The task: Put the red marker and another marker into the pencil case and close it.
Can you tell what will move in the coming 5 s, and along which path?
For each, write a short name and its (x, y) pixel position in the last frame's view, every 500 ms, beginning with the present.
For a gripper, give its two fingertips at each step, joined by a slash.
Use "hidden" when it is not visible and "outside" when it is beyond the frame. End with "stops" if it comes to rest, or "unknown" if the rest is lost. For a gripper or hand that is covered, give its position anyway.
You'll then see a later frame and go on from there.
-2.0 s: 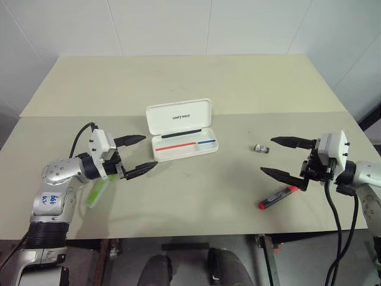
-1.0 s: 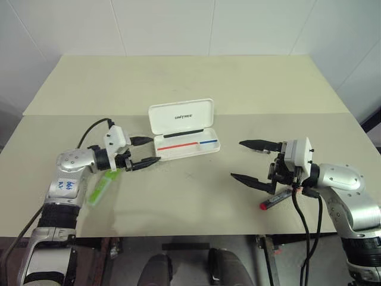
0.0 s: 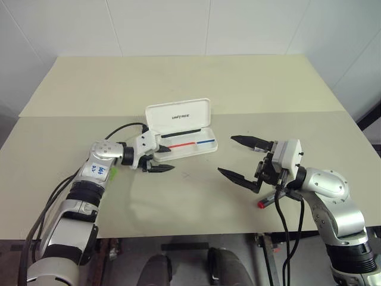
white pencil case: (182, 130) (183, 131) (185, 132) (195, 150) (195, 153) stops
left gripper: (171, 151)/(175, 167) (172, 154)/(174, 165) (173, 157)/(174, 162) (179, 175)/(180, 180) (178, 176)/(178, 192) (176, 177)/(177, 203) (164, 167)/(170, 194) (129, 164)/(146, 185) (141, 166)/(151, 196) (155, 166)/(161, 200) (170, 156)/(175, 190)
right gripper: (230, 137)/(218, 168) (230, 135)/(217, 167) (229, 131)/(216, 164) (228, 132)/(217, 166) (229, 139)/(219, 173) (229, 146)/(222, 179) (224, 146)/(218, 179) (217, 147)/(213, 180) (261, 161)/(255, 188) (283, 181)/(275, 207) (286, 179)/(285, 207)

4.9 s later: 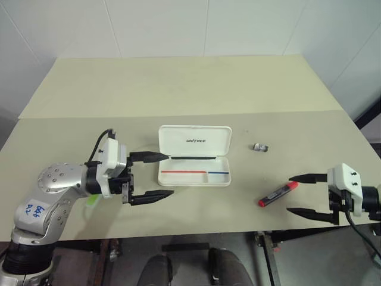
red and black marker: (279, 196) (279, 196) (274, 187) (261, 176) (225, 171) (200, 161) (196, 161) stops
left gripper: (168, 157)/(174, 191) (174, 151)/(180, 186) (172, 146)/(179, 181) (165, 146)/(172, 179) (153, 148)/(160, 179) (151, 148)/(160, 178) (152, 150)/(161, 179) (153, 153)/(162, 181) (118, 156)/(137, 177) (86, 170)/(112, 183) (86, 181)/(108, 189)
right gripper: (289, 179)/(286, 209) (273, 175)/(277, 203) (272, 181)/(276, 191) (262, 172)/(263, 179) (226, 166)/(226, 174) (201, 158)/(201, 165) (193, 154)/(195, 169) (186, 149)/(191, 177) (215, 144)/(216, 177) (229, 139)/(228, 173) (229, 137)/(228, 171)

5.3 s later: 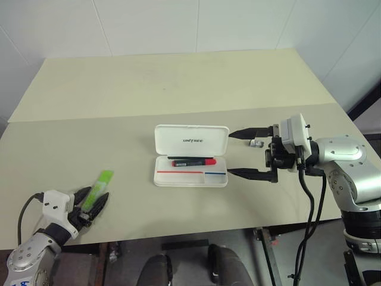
green highlighter: (97, 191) (103, 176) (124, 169) (152, 171) (181, 172) (186, 173) stops
left gripper: (91, 187)/(109, 192) (100, 173)/(112, 177) (121, 166)/(130, 171) (150, 166)/(156, 175) (180, 167)/(182, 178) (186, 167)/(187, 179) (186, 162)/(188, 184) (190, 150)/(193, 179) (183, 137)/(186, 168) (167, 126)/(170, 159) (164, 126)/(168, 159)
right gripper: (229, 135)/(227, 170) (230, 135)/(228, 170) (234, 137)/(232, 173) (241, 141)/(237, 177) (247, 145)/(243, 181) (248, 145)/(243, 181) (248, 144)/(243, 180) (255, 138)/(248, 171) (260, 133)/(254, 160) (262, 130)/(256, 151) (258, 135)/(253, 151)

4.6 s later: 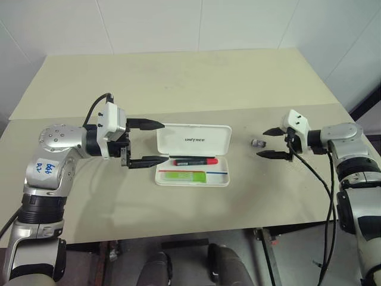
small grey and white eraser: (258, 144) (257, 144) (255, 143) (250, 147) (231, 163) (217, 173) (215, 173) (217, 178) stops
left gripper: (165, 126)/(169, 159) (164, 126)/(168, 159) (162, 125)/(167, 159) (160, 130)/(166, 163) (162, 141)/(167, 172) (165, 143)/(170, 174) (165, 145)/(170, 175) (164, 143)/(170, 173) (157, 146)/(161, 166) (149, 150)/(151, 158) (145, 134)/(146, 136)
right gripper: (263, 133)/(256, 154) (257, 136)/(253, 150) (252, 139)/(249, 147) (243, 145)/(242, 150) (223, 161)/(223, 167) (210, 169)/(210, 176) (210, 170)/(208, 177) (205, 156)/(207, 182) (228, 146)/(226, 174) (250, 136)/(245, 167) (253, 130)/(247, 162)

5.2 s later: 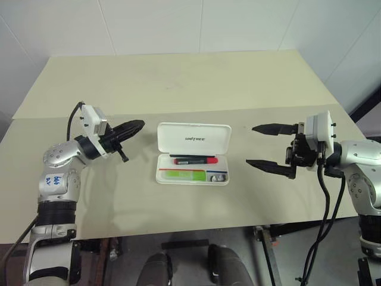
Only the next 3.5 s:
white pencil case: (194, 155) (194, 155) (197, 155) (196, 166) (196, 173) stops
left gripper: (143, 122)/(145, 123) (156, 123)/(157, 125) (166, 127)/(167, 129) (172, 143)/(172, 145) (182, 162)/(182, 164) (183, 167)/(183, 170) (175, 150)/(175, 152) (148, 144)/(155, 159)
right gripper: (252, 129)/(246, 161) (245, 129)/(239, 161) (239, 132)/(232, 163) (247, 143)/(241, 173) (252, 150)/(248, 179) (250, 154)/(249, 184) (247, 151)/(245, 179) (260, 141)/(253, 169)

